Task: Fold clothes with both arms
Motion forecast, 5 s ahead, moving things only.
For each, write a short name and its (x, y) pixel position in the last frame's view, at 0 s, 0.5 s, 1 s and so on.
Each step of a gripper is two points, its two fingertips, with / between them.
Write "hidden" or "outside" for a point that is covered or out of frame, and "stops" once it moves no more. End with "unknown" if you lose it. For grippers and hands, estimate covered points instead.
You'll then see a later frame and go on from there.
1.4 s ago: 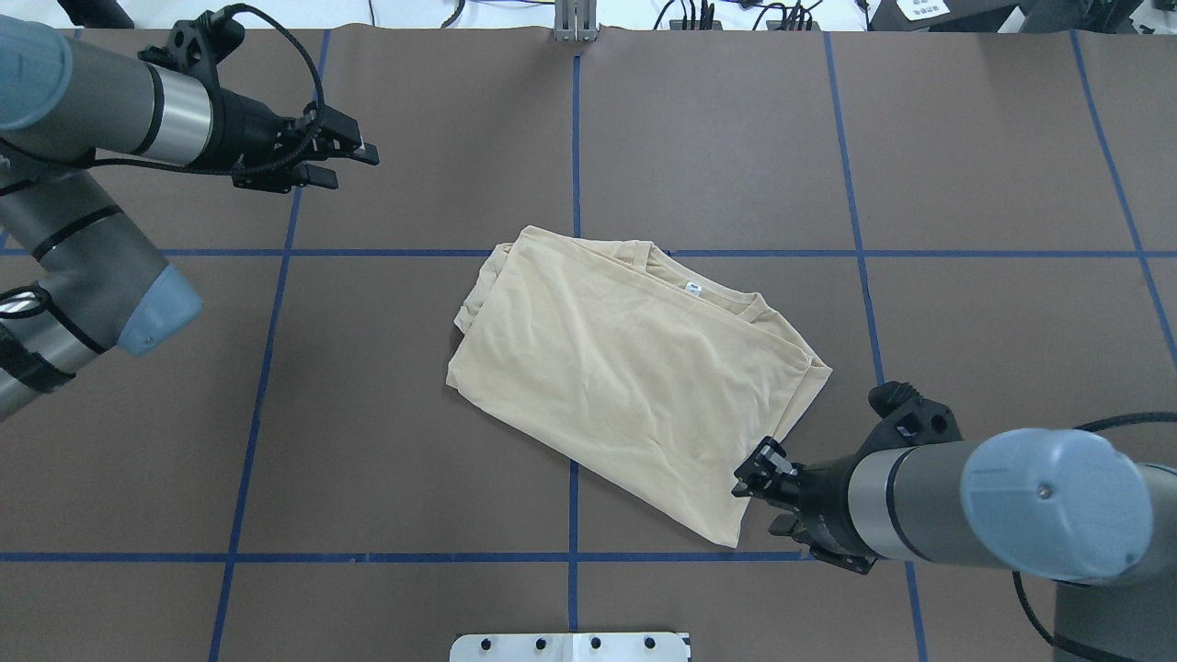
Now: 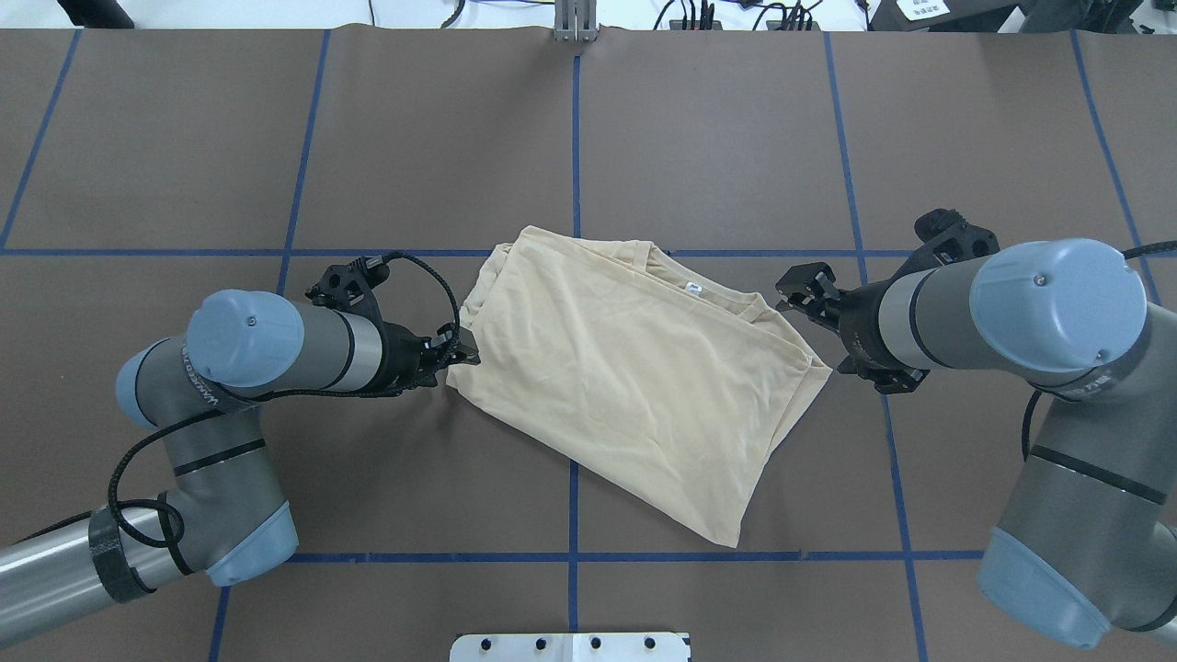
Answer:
cream T-shirt: (636, 375) (615, 367) (595, 359) (575, 342) (557, 321) (546, 309) stops
robot's left gripper: (436, 377)/(477, 356) (448, 379)/(470, 367) (431, 313)/(431, 313) (426, 190)/(426, 190) (436, 124)/(456, 118) (405, 134)/(434, 125) (398, 138)/(429, 128) stops
robot's right gripper: (785, 306)/(841, 362) (787, 306)/(842, 361) (789, 303)/(845, 358) (791, 297)/(847, 352) (769, 286)/(824, 342) (673, 318)/(724, 373) (641, 347)/(689, 400) (637, 369)/(684, 418) (638, 382)/(680, 426) (638, 397)/(675, 435) (649, 415)/(657, 424)

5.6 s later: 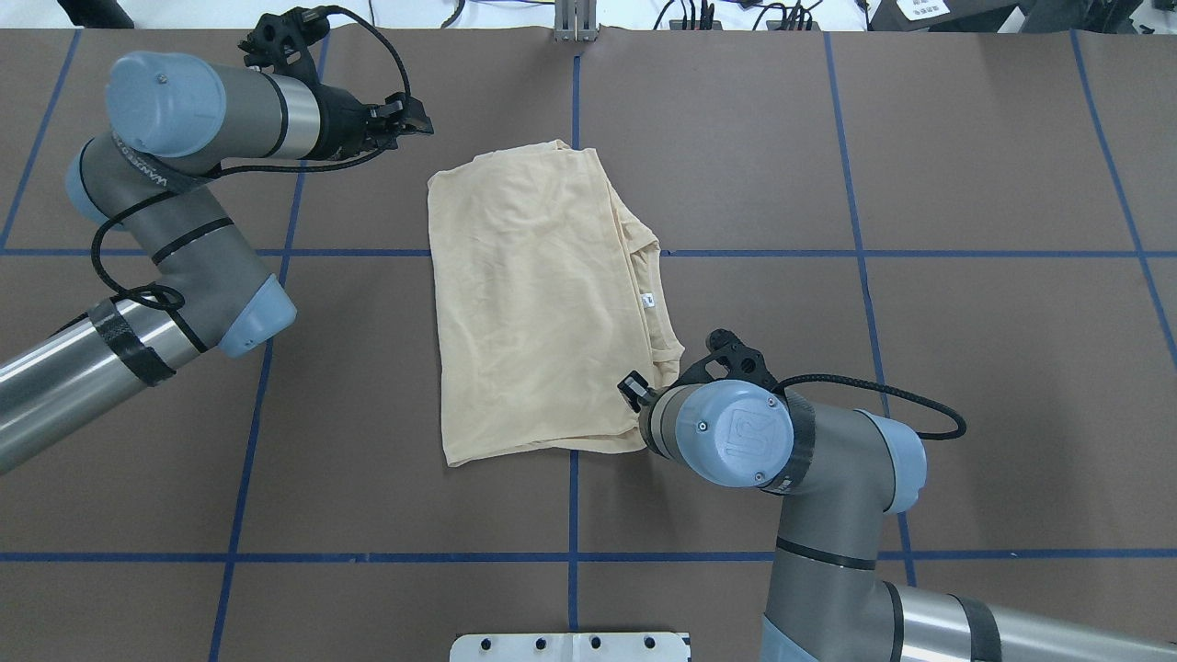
cream T-shirt: (546, 309) (547, 318) (551, 326) (555, 335) (557, 338) (557, 338) (557, 338) (557, 338) (557, 338) (560, 344) (559, 332)
robot's left gripper: (398, 140)/(431, 127) (408, 148)/(440, 132) (426, 258)/(456, 236) (456, 411)/(483, 384) (434, 473)/(462, 448) (435, 487)/(462, 463) (440, 497)/(463, 477) (444, 498)/(461, 484) (455, 490)/(456, 490) (468, 487)/(468, 487) (476, 463)/(476, 463)
robot's right gripper: (648, 417)/(649, 418) (645, 423)/(647, 424) (645, 456)/(646, 458) (651, 460)/(652, 462) (655, 461)/(657, 462) (657, 462)/(659, 464) (656, 463)/(657, 465) (655, 463)/(657, 465) (656, 463)/(657, 465) (657, 461)/(659, 463) (673, 421)/(675, 423)

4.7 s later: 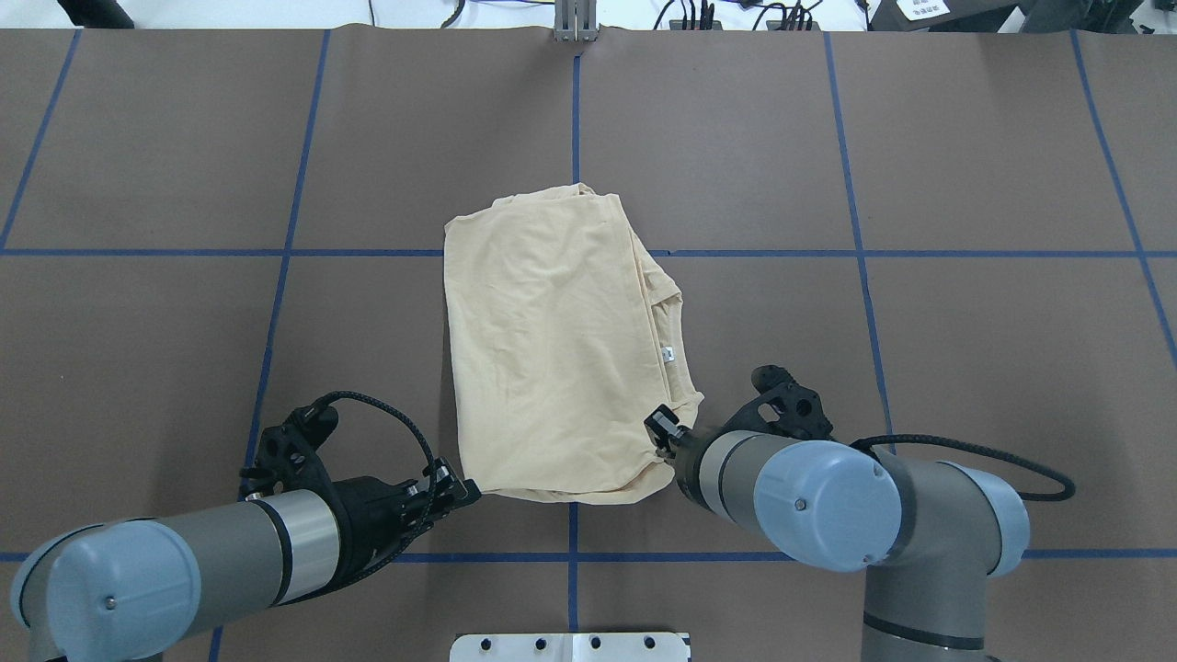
cream T-shirt: (563, 349) (556, 317) (563, 294) (557, 276) (552, 258) stops
robot's left gripper: (474, 488)/(475, 487) (471, 418)/(471, 418) (465, 298)/(466, 298) (445, 208)/(445, 207) (383, 147)/(402, 135) (348, 129)/(387, 110) (238, 117)/(283, 117) (9, 92)/(56, 109) outside outside outside
robot's right gripper: (664, 450)/(666, 452) (679, 388)/(680, 390) (664, 292)/(665, 294) (639, 217)/(640, 219) (646, 100)/(668, 120) (690, 57)/(743, 96) (857, 75)/(921, 97) (1116, 52)/outside outside outside outside

